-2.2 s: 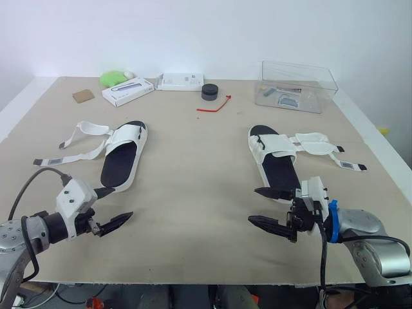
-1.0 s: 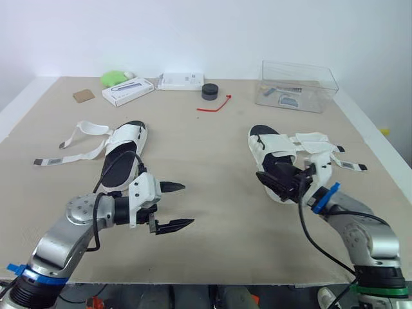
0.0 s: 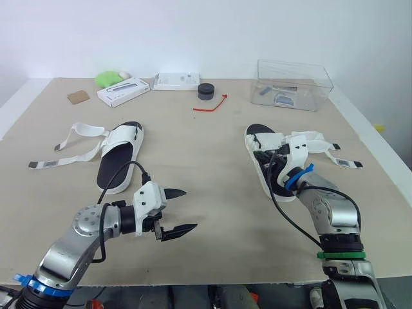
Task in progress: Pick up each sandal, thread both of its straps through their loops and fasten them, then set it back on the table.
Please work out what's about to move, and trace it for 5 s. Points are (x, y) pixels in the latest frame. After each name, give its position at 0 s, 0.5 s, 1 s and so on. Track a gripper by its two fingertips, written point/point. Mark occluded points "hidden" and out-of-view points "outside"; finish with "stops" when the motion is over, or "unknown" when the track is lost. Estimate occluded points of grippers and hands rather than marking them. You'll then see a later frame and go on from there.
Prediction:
white sandal with black insole: (273, 160) (244, 175) (226, 205) (221, 206) stops
left gripper: (187, 192)/(198, 224) (181, 189)/(192, 220) (173, 187)/(180, 221) (173, 190)/(182, 222) (174, 190)/(183, 221) (179, 194)/(183, 217) (182, 203)/(183, 213) (182, 208)/(183, 212) stops
right gripper: (260, 151)/(254, 152) (233, 173)/(229, 174) (232, 221)/(229, 224) (229, 219)/(227, 226) (234, 200)/(235, 219) (245, 165)/(244, 177) (226, 156)/(224, 156) (219, 146)/(218, 143) (217, 143)/(216, 141) (210, 150)/(209, 148) (209, 176)/(209, 175)

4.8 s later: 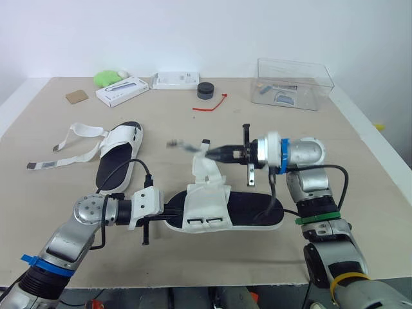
white sandal with black insole: (221, 206) (221, 207) (223, 207) (223, 207) (224, 207) (224, 206) (225, 206) (225, 205) (225, 205) (226, 206) (229, 210)
right gripper: (205, 155)/(205, 153) (214, 207)/(214, 209) (237, 198)/(239, 219) (228, 222)/(229, 235) (219, 245)/(218, 251) (216, 238)/(214, 239) (219, 205)/(218, 206) (220, 190)/(219, 190) (220, 186)/(218, 187) (220, 185)/(218, 186) (221, 190)/(219, 191)

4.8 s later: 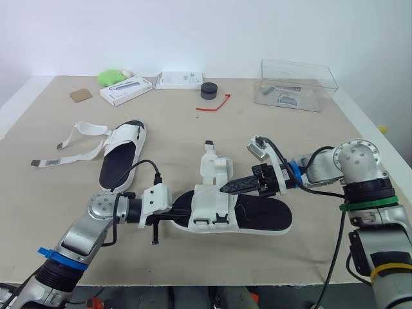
white sandal with black insole: (229, 209) (230, 211) (231, 213) (231, 213) (231, 213) (231, 212) (229, 206) (224, 195) (221, 191) stops
left gripper: (190, 211)/(191, 216) (191, 211)/(192, 215) (192, 211)/(192, 215) (192, 211)/(193, 215) (192, 211)/(193, 215) (193, 209)/(193, 214) (192, 204)/(192, 209) (188, 199)/(188, 203) (184, 197)/(185, 201) stops
right gripper: (221, 189)/(220, 190) (220, 191)/(218, 192) (218, 198)/(216, 199) (219, 208)/(217, 210) (220, 216)/(218, 218) (229, 233)/(228, 241) (234, 243)/(232, 255) (217, 223)/(215, 226) (217, 224)/(215, 225) (222, 247)/(220, 248) (228, 254)/(226, 261)

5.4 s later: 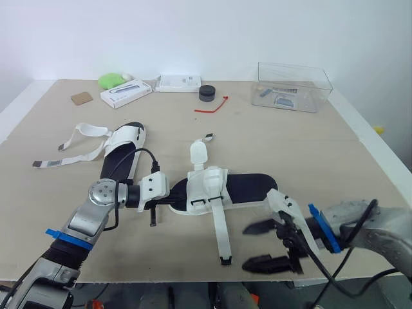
right gripper: (243, 232)/(242, 267) (233, 239)/(222, 211) (225, 241)/(211, 225) (218, 229)/(207, 218) (209, 204)/(205, 201) (209, 183)/(207, 184) (217, 168)/(212, 172) (218, 143)/(209, 153) (210, 158)/(207, 161) (205, 140)/(203, 143) (193, 151)/(190, 150)

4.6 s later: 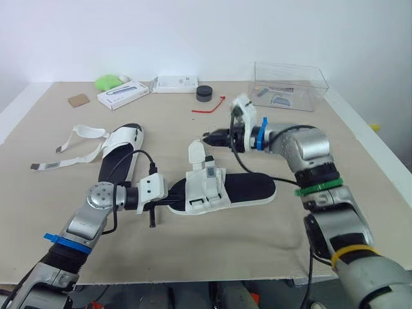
right gripper: (204, 137)/(202, 140) (192, 153)/(188, 152) (171, 143)/(167, 142) (173, 127)/(170, 126) (180, 138)/(178, 140) (194, 170)/(184, 155) (209, 190)/(197, 174) (224, 179)/(225, 212) (216, 222)/(212, 245) (207, 233)/(205, 237) (196, 191)/(194, 192)

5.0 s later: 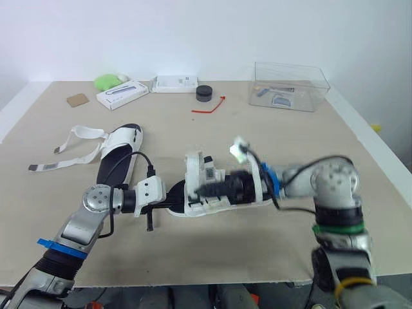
right gripper: (196, 191)/(194, 192) (200, 194)/(198, 195) (199, 193)/(197, 194) (198, 194)/(196, 195) (197, 197)/(195, 198) (198, 199)/(196, 200) (200, 203)/(198, 205) (199, 200)/(196, 204) (193, 185)/(189, 189) (194, 187)/(192, 189) (200, 193)/(198, 195)

